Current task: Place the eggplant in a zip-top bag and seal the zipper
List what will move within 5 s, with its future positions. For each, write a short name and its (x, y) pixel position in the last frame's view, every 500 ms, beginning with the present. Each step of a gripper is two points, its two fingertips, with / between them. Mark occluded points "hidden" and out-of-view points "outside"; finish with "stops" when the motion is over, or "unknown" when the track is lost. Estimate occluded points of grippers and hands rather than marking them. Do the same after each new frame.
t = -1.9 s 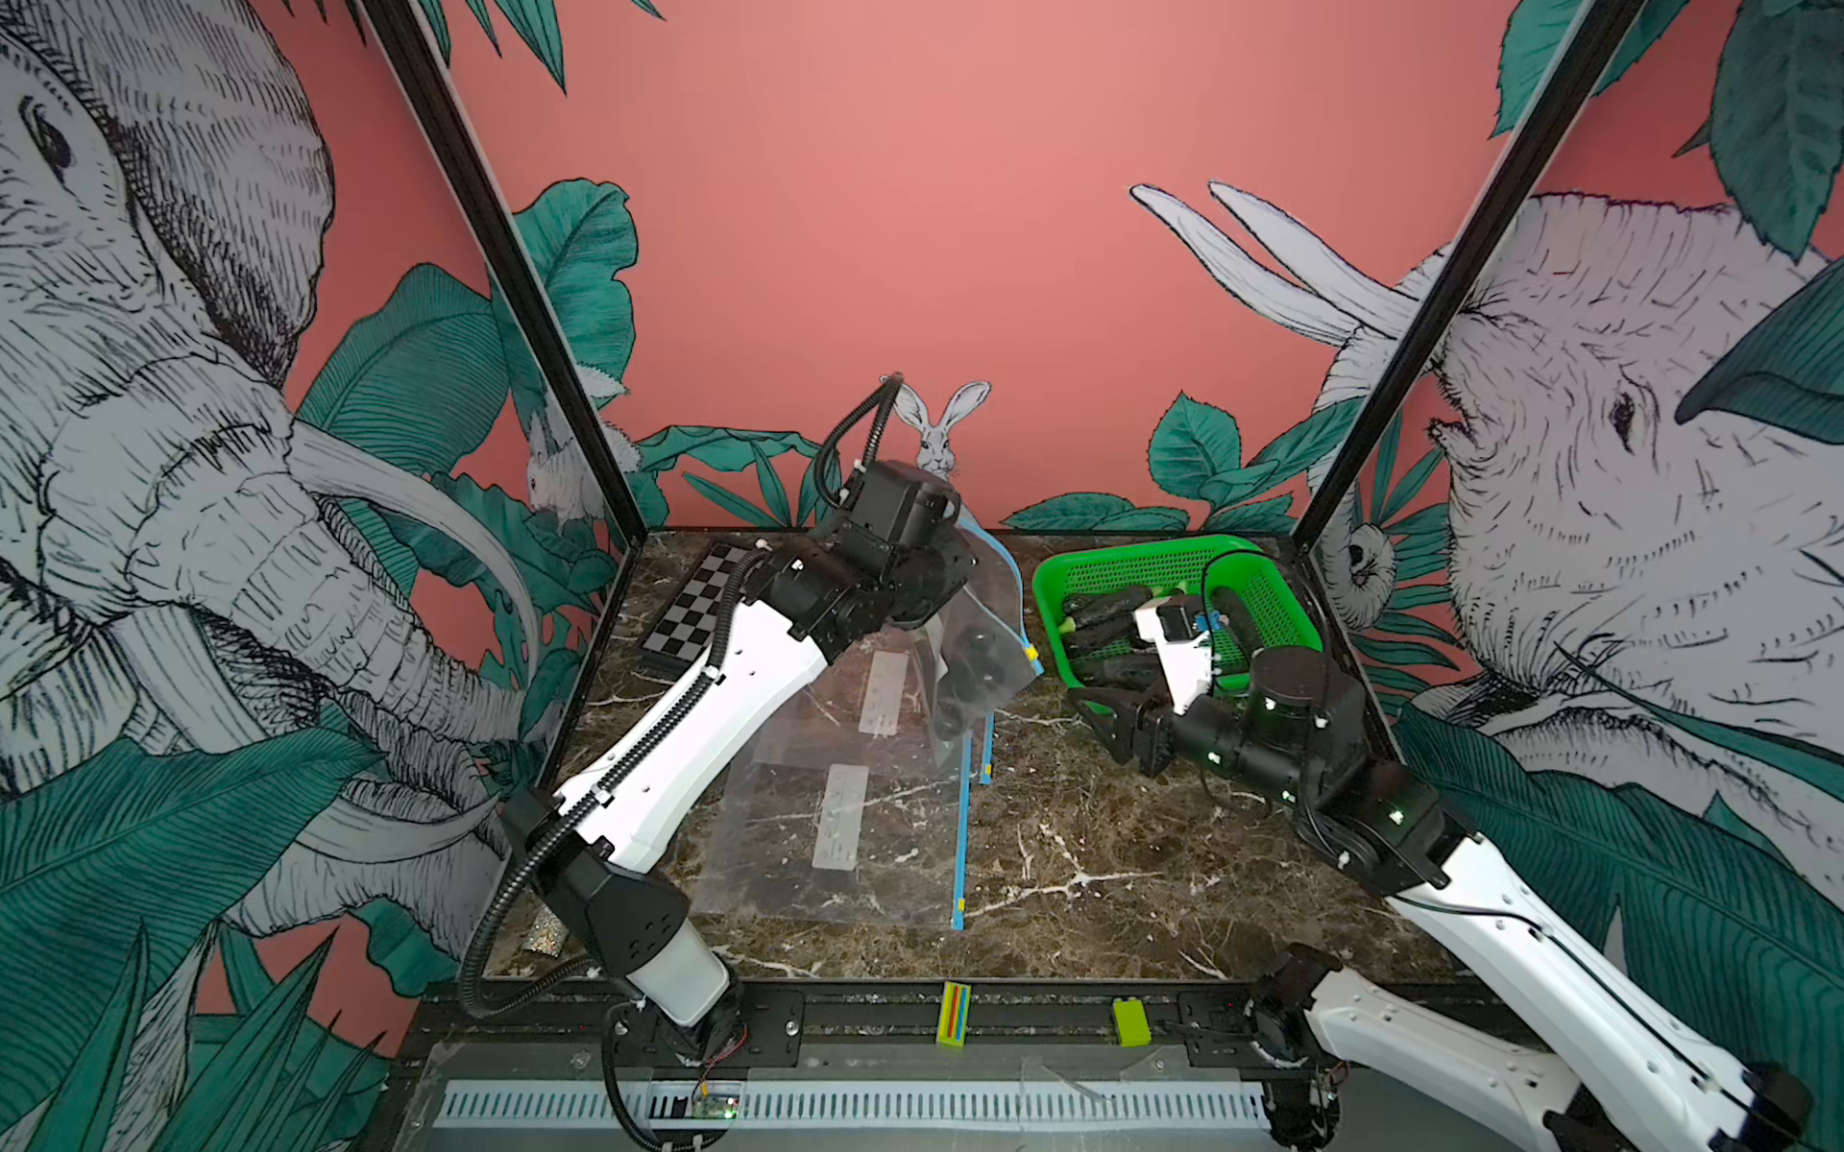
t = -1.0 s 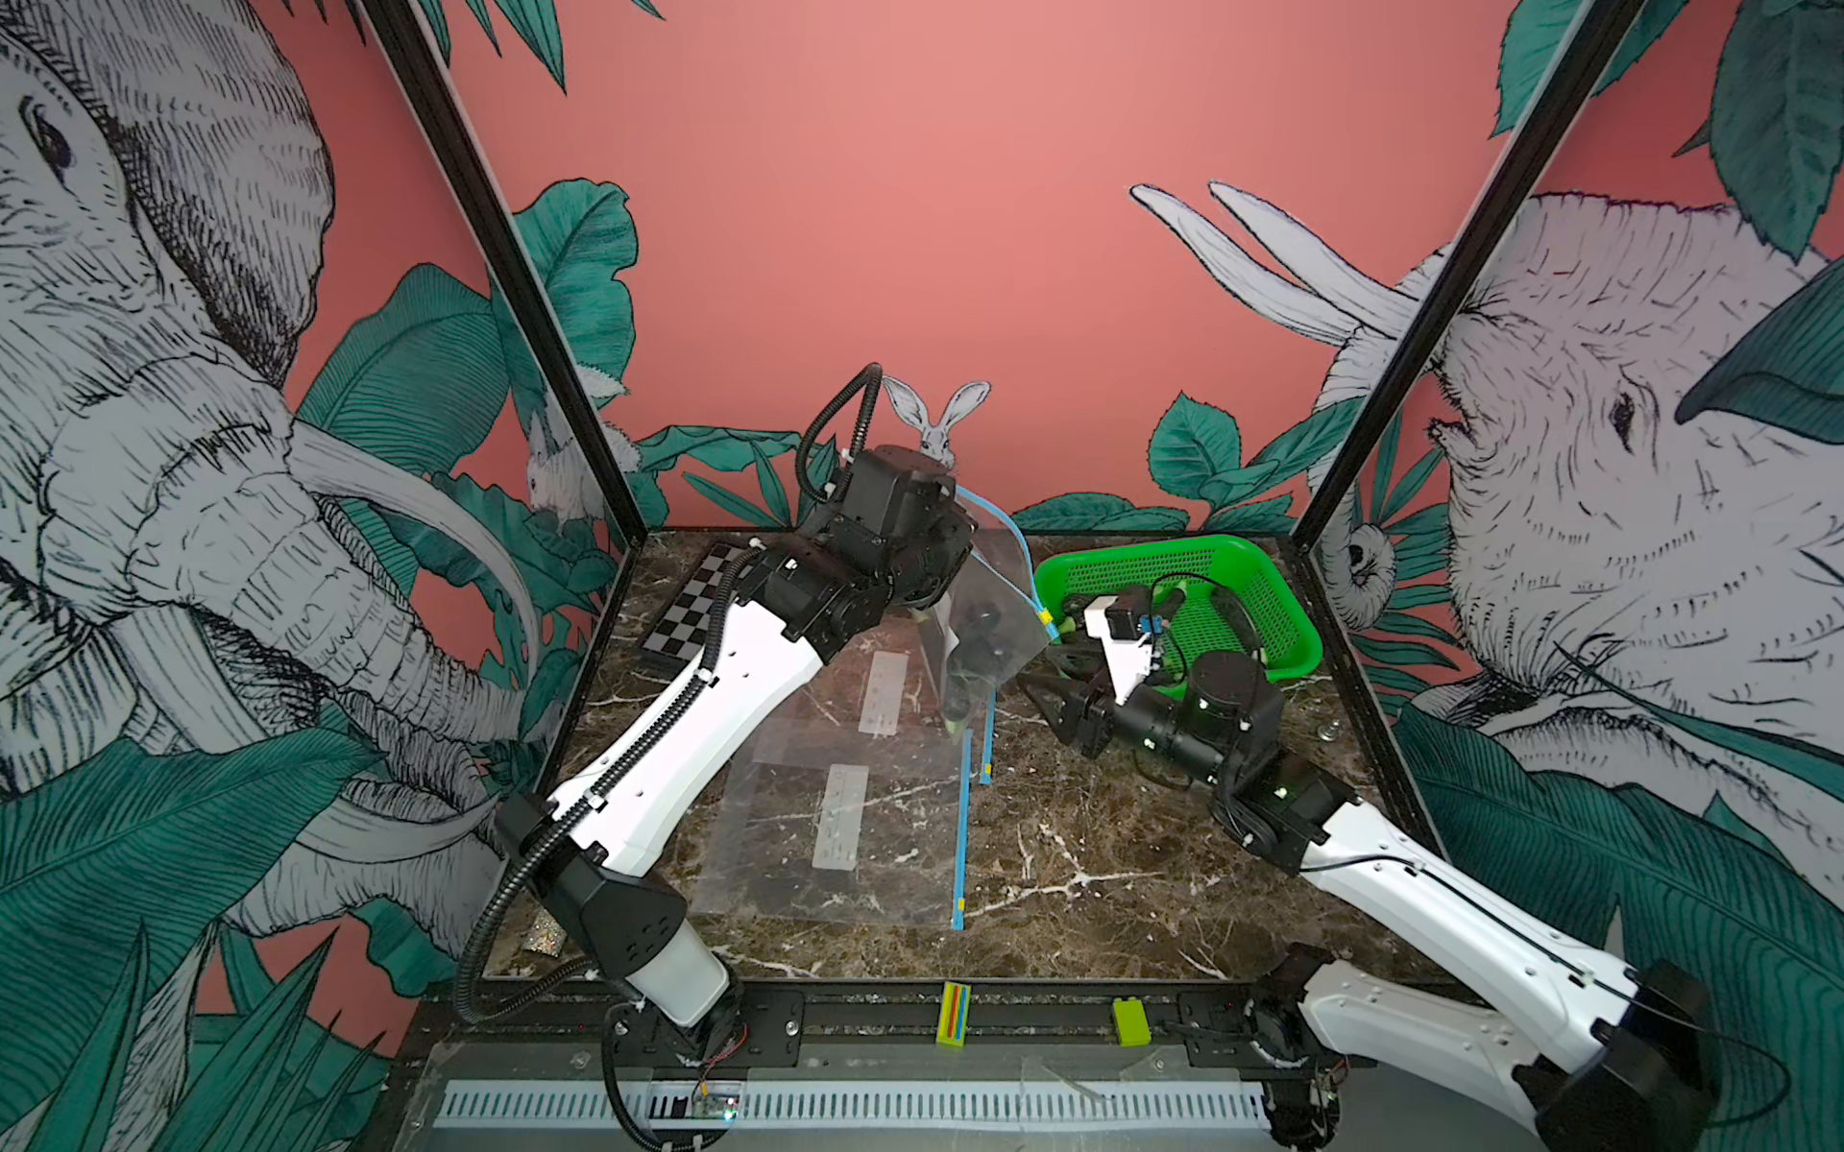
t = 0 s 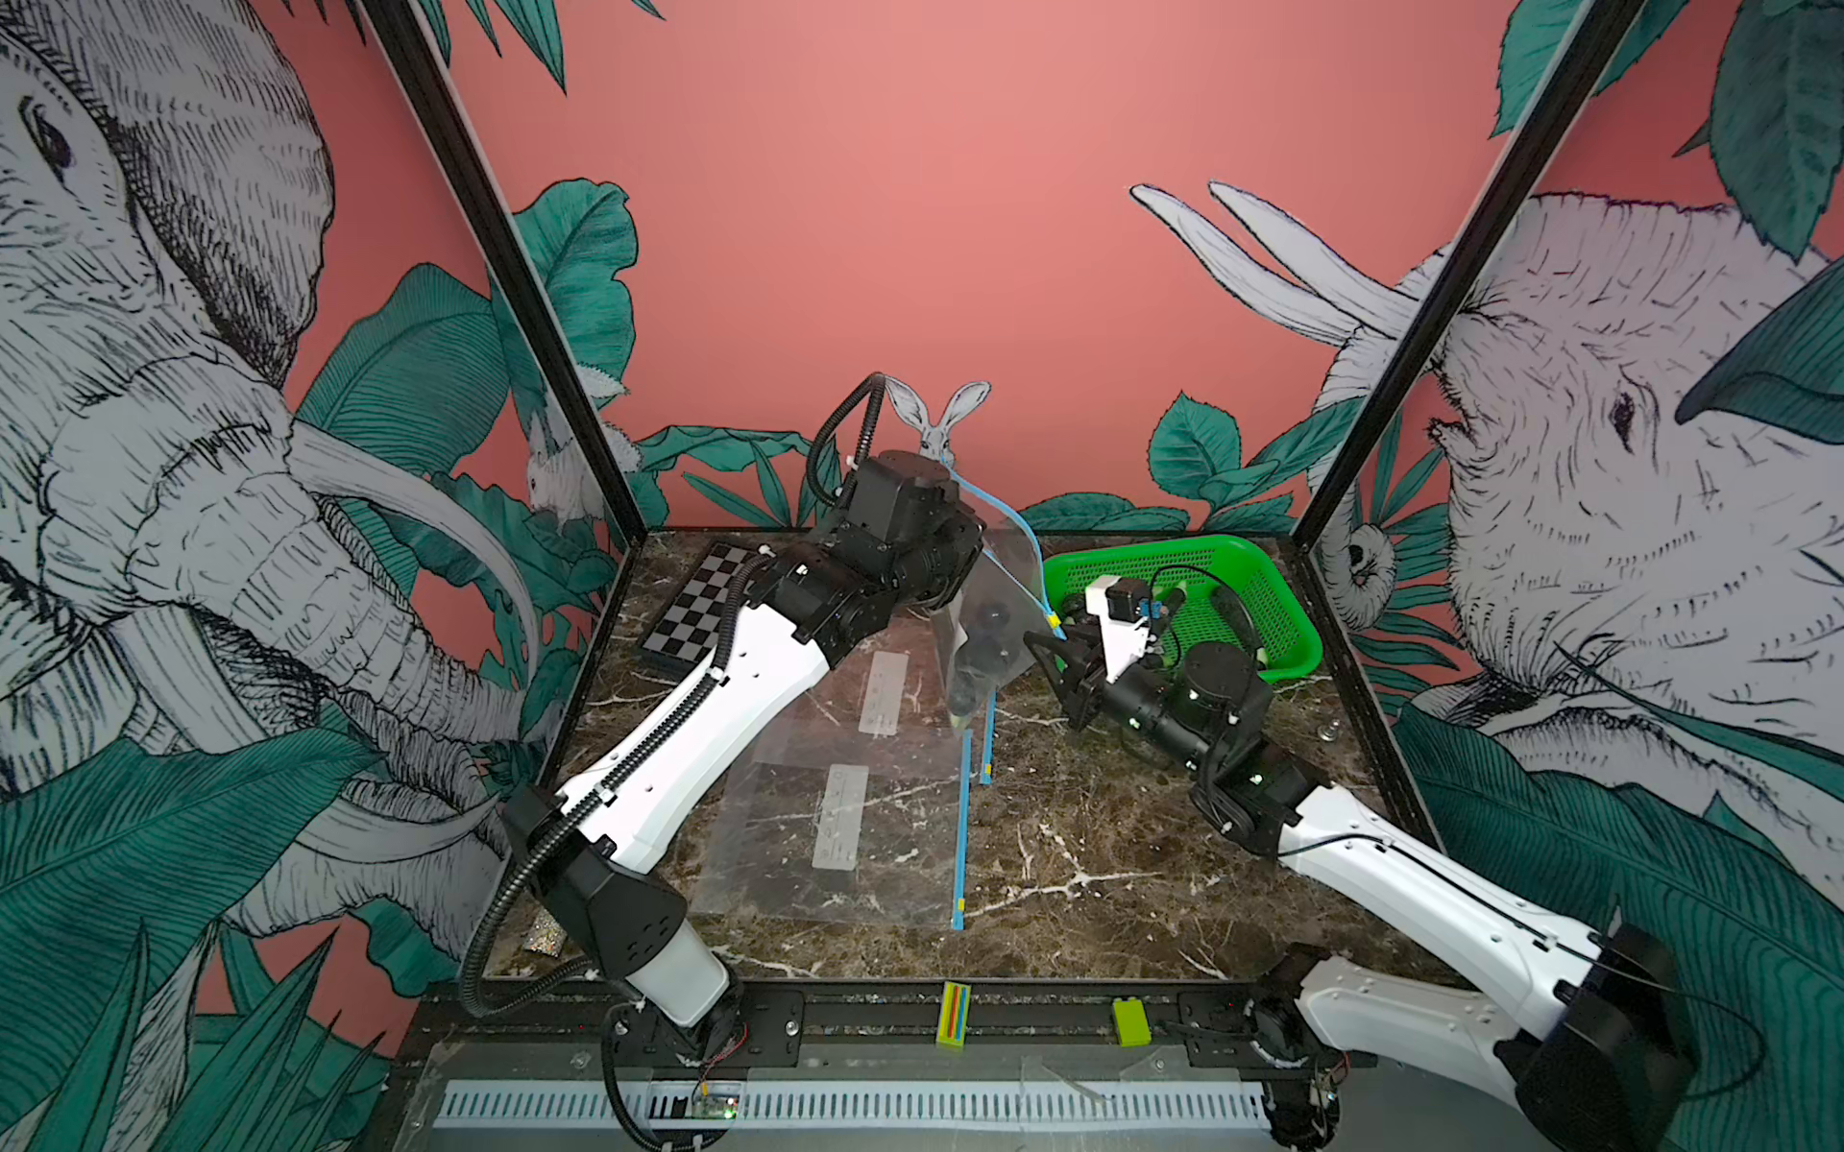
clear zip-top bag with eggplants: (994, 611) (994, 613) (996, 616) (1011, 636) (1026, 680) (1037, 706) (1037, 710) (1037, 714) (1029, 723) (1020, 711) (997, 705)
dark eggplant: (982, 651) (985, 653) (988, 658) (1003, 694) (1029, 746) (1040, 749) (1036, 753) (1032, 757) (1032, 772) (1040, 760) (1020, 752)
dark eggplant: (991, 645) (994, 650) (996, 655) (1011, 703) (1043, 775) (1072, 780) (1076, 785) (1080, 789) (1086, 809) (1092, 780) (1067, 750)
dark eggplant: (977, 665) (979, 668) (982, 670) (1003, 706) (1029, 757) (1037, 755) (1039, 759) (1040, 763) (1040, 780) (1043, 775) (1037, 760)
robot's left gripper: (978, 530)/(978, 530) (980, 534)/(980, 534) (979, 533)/(979, 533) (976, 532)/(990, 507) (968, 469)/(1020, 460) (989, 554)/(1021, 603) (1015, 564)/(1031, 620) (1037, 595)/(1036, 657) (1034, 612)/(1034, 640) (1033, 626)/(1033, 645) (1028, 636)/(1028, 639)
robot's right gripper: (1026, 636)/(1034, 630) (1029, 634)/(1032, 631) (1030, 633)/(1031, 632) (1042, 637)/(1042, 637) (1047, 651)/(1047, 651) (1076, 674)/(1076, 674) (1080, 673)/(1080, 673) (1078, 668)/(1078, 668) (1078, 667)/(1078, 667) (1079, 663)/(1079, 662) (1083, 660)/(1091, 646)

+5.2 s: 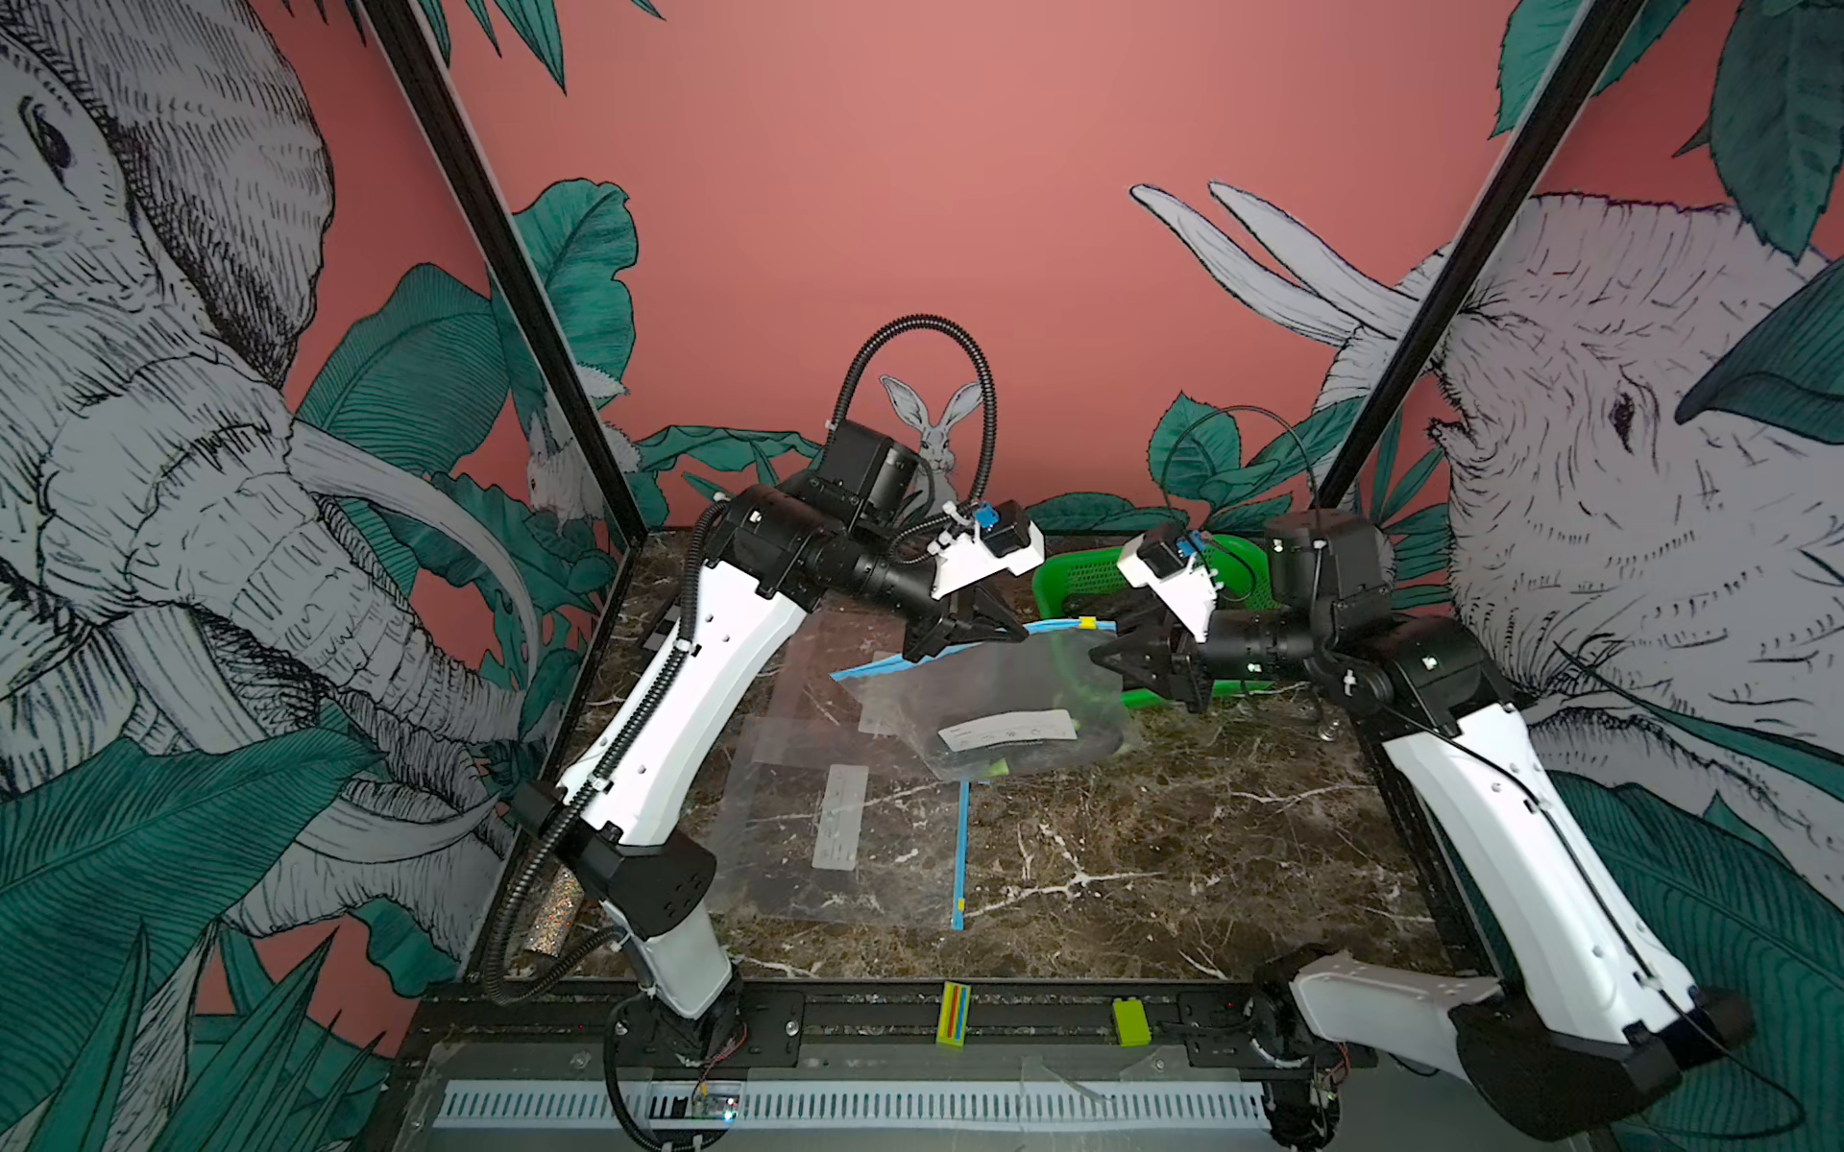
clear zip-top bag with eggplants: (988, 703) (995, 711) (997, 708) (1037, 720) (1033, 727) stops
dark eggplant: (1011, 749) (1018, 762) (1020, 757) (1072, 766) (1065, 770) (1057, 775) (1055, 776) (1052, 779) (1054, 780) stops
dark eggplant: (1057, 737) (1065, 750) (1072, 746) (1129, 783) stops
dark eggplant: (1034, 755) (1044, 773) (1049, 766) (1095, 786) (1089, 791) (1083, 795) (1081, 796) (1078, 799) (1081, 799) (1088, 795) (1098, 797)
robot's left gripper: (1025, 636)/(1025, 637) (1031, 639)/(1031, 639) (1032, 639)/(1032, 639) (1037, 595)/(1039, 656) (1072, 590)/(1072, 639) (1080, 633)/(1078, 656) (1076, 639)/(1075, 657) (1073, 643)/(1072, 652) (1067, 647)/(1067, 651) stops
robot's right gripper: (1089, 655)/(1096, 638) (1092, 648)/(1096, 625) (1090, 640)/(1090, 639) (1092, 644)/(1092, 644) (1077, 663)/(1077, 663) stops

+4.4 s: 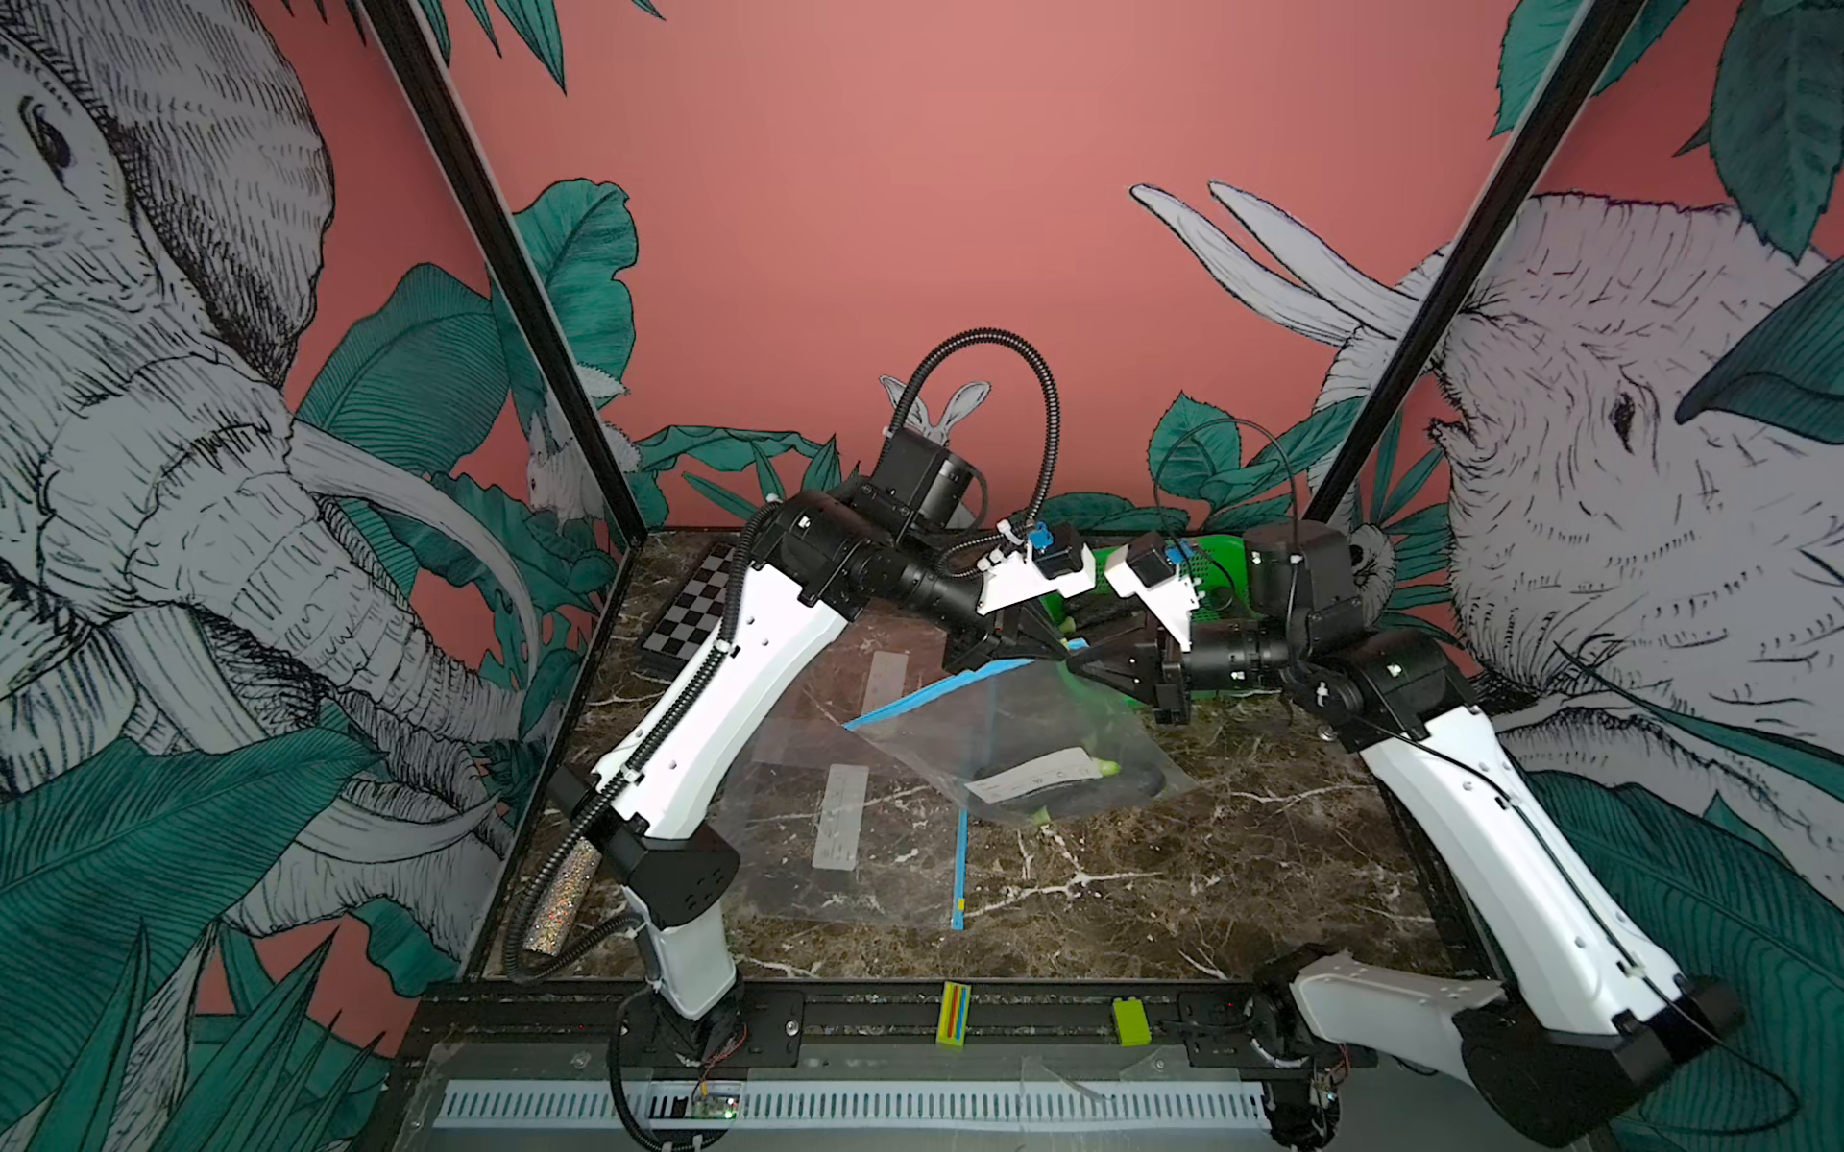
clear zip-top bag with eggplants: (1023, 737) (1031, 737) (1040, 737) (1049, 737) (1049, 737) (1049, 740) (1042, 735) (1044, 727) (1054, 719) (1065, 712) (1070, 706)
dark eggplant: (1057, 780) (1066, 782) (1075, 784) (1083, 786) (1083, 786) (1080, 786) (1070, 781) (1068, 775) (1077, 770) (1086, 765) (1090, 760)
robot's left gripper: (1063, 650)/(1063, 654) (1059, 655)/(1058, 659) (1056, 657)/(1056, 662) (1055, 655)/(1055, 660) (1056, 655)/(1056, 659) (1055, 652)/(1055, 656) (1058, 649)/(1058, 653) (1051, 645)/(1051, 649) (1022, 637)/(1022, 641) (1000, 641)/(1001, 646) (982, 649)/(982, 654)
robot's right gripper: (1070, 663)/(1070, 663) (1073, 662)/(1073, 662) (1078, 659)/(1078, 659) (1075, 662)/(1078, 645) (1063, 653)/(1065, 636) (1060, 641)/(1060, 641) (1077, 636)/(1077, 636) (1103, 627)/(1103, 627) (1138, 618)/(1138, 618) (1163, 607)/(1163, 607) (1177, 597)/(1177, 597)

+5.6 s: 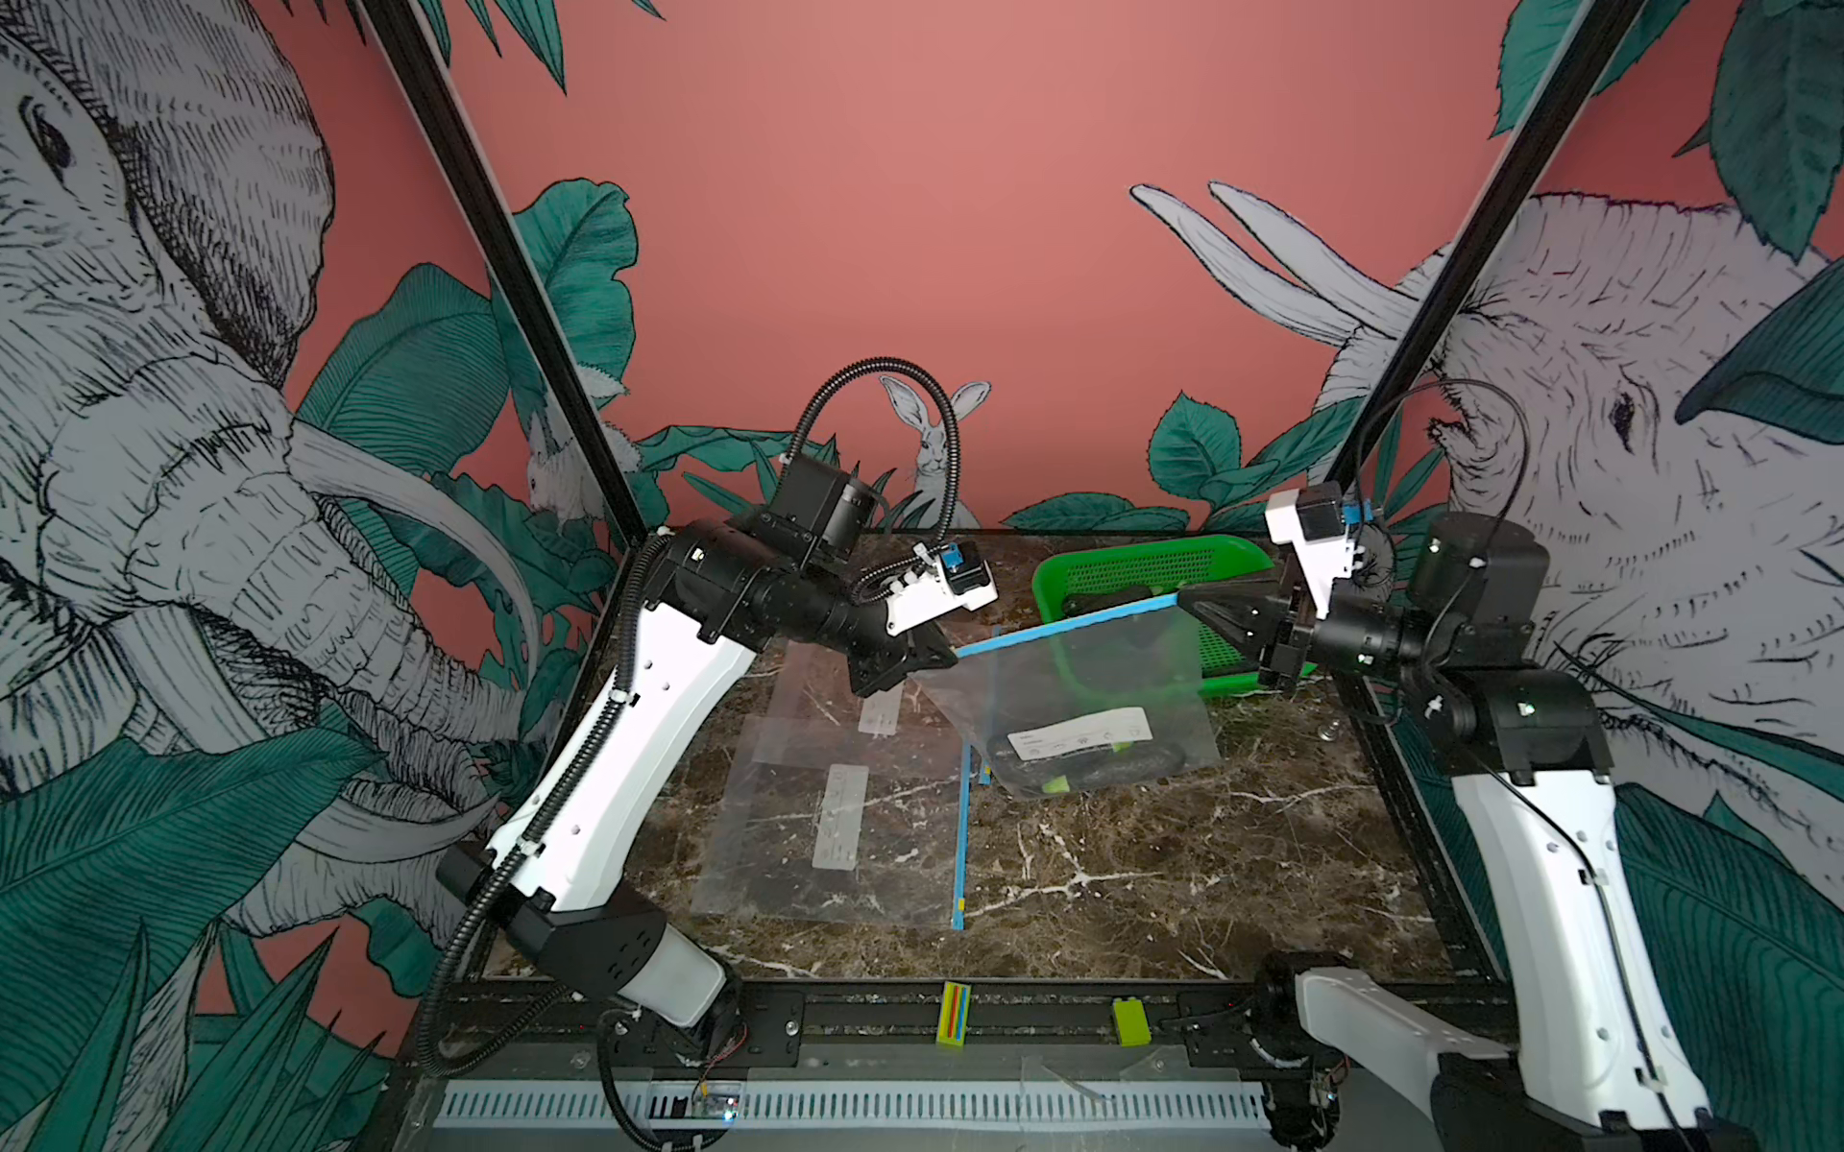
clear zip-top bag with eggplants: (1072, 700) (1076, 706) (1069, 706) (1046, 724) (1037, 726) (1036, 722) (1049, 720) (1138, 752) (1168, 782) (1198, 812) (1210, 824)
dark eggplant: (1092, 755) (1092, 763) (1080, 760) (1026, 774) (1011, 778) (1003, 772) (1011, 772) (1080, 789) (1088, 792) stops
dark eggplant: (1126, 757) (1126, 768) (1112, 763) (1048, 778) (1032, 775) (1022, 773) (1037, 778) (1103, 806) (1114, 810) (1125, 814) (1129, 815)
dark eggplant: (1103, 772) (1108, 779) (1092, 775) (1016, 781) (994, 772) (987, 766) (1000, 766) (1132, 827) (1146, 834) (1159, 841) (1164, 844)
robot's left gripper: (949, 657)/(950, 661) (930, 659)/(931, 663) (933, 651)/(935, 655) (951, 635)/(952, 639) (961, 637)/(962, 640) (963, 637)/(964, 641) (939, 585)/(966, 645) (908, 557)/(949, 619) (915, 562)/(954, 623) (924, 565)/(964, 623) (900, 580)/(954, 619)
robot's right gripper: (1181, 596)/(1181, 596) (1184, 597)/(1184, 597) (1183, 612)/(1185, 607) (1148, 622)/(1166, 576) (1045, 682)/(1061, 642) (1048, 684)/(1057, 667) (1063, 676)/(1063, 676) (1177, 711)/(1177, 711) (1283, 763)/(1283, 763) (1302, 727)/(1341, 745) (1199, 711)/(1238, 724)

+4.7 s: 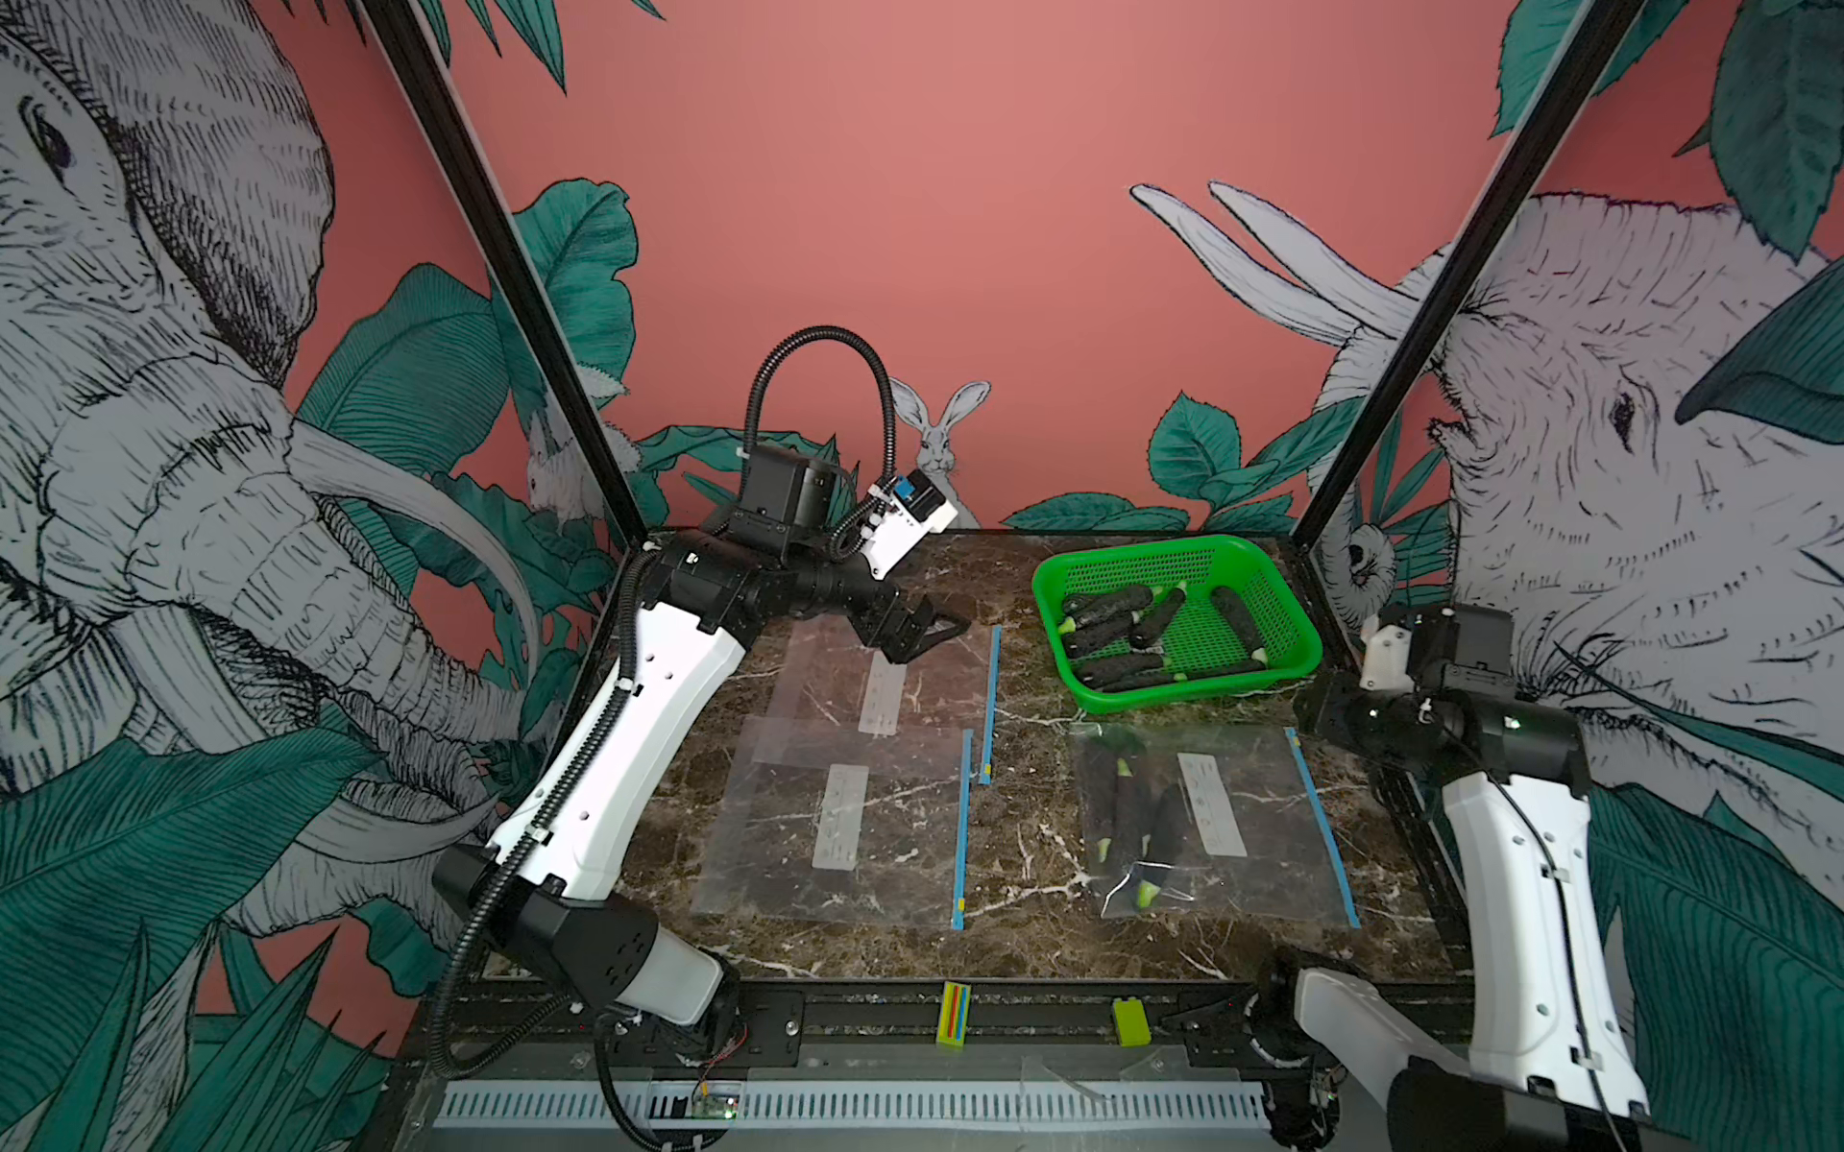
robot's left gripper: (924, 569)/(966, 624) (870, 603)/(934, 624) (857, 738)/(927, 755) (883, 790)/(949, 804) (895, 806)/(955, 821) (923, 816)/(974, 830) (932, 816)/(971, 829) (941, 817)/(970, 826) (946, 822)/(965, 828) (951, 823)/(951, 823) (953, 797)/(953, 797)
robot's right gripper: (1291, 701)/(1332, 718) (1164, 700)/(1203, 710) (1080, 714)/(1135, 723) (1072, 735)/(1123, 745) (1070, 738)/(1120, 747) (1072, 743)/(1121, 752) (1074, 746)/(1123, 754) (1076, 752)/(1124, 760) (1078, 756)/(1127, 764) (1078, 755)/(1127, 763) (1067, 758)/(1112, 764)

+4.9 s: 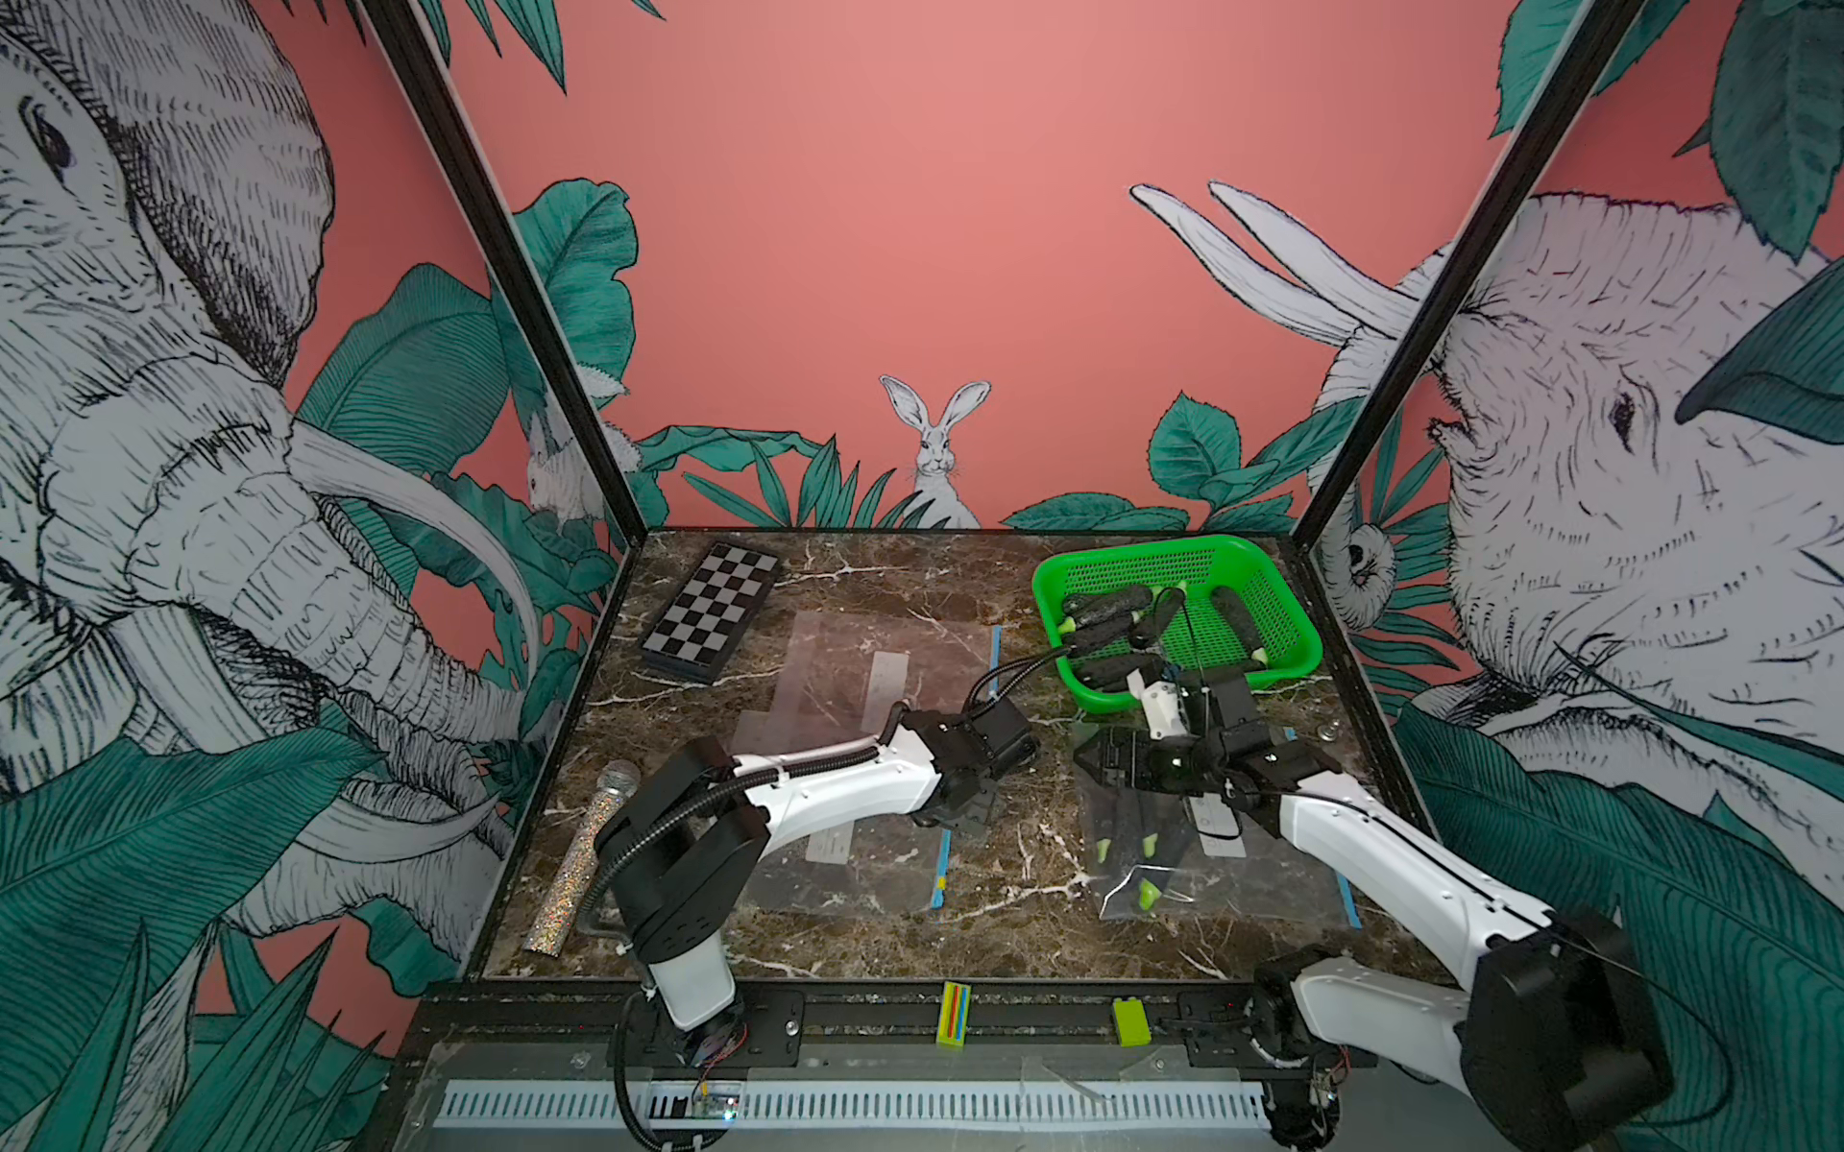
empty clear zip-top bag: (830, 815) (837, 818) (843, 820) (852, 823) (863, 832) (876, 838) (888, 835) (879, 827) (885, 755) (890, 683) (896, 611)
robot's left gripper: (950, 804)/(950, 804) (952, 786)/(952, 786) (944, 799)/(945, 799) (946, 801)/(946, 801) (934, 809)/(950, 812) (937, 809)/(955, 812) (938, 812)/(939, 812) (913, 794)/(913, 794) (911, 749)/(911, 749) (904, 605)/(905, 605) (901, 570)/(901, 570)
robot's right gripper: (1075, 755)/(1123, 763) (1008, 786)/(1043, 788) (962, 791)/(992, 794) (959, 801)/(967, 802) (961, 803)/(961, 803) (966, 807)/(966, 807) (968, 797)/(968, 797) (971, 788)/(988, 787) (1065, 708)/(1088, 711) (1129, 627)/(1159, 631) (1099, 585)/(1136, 589)

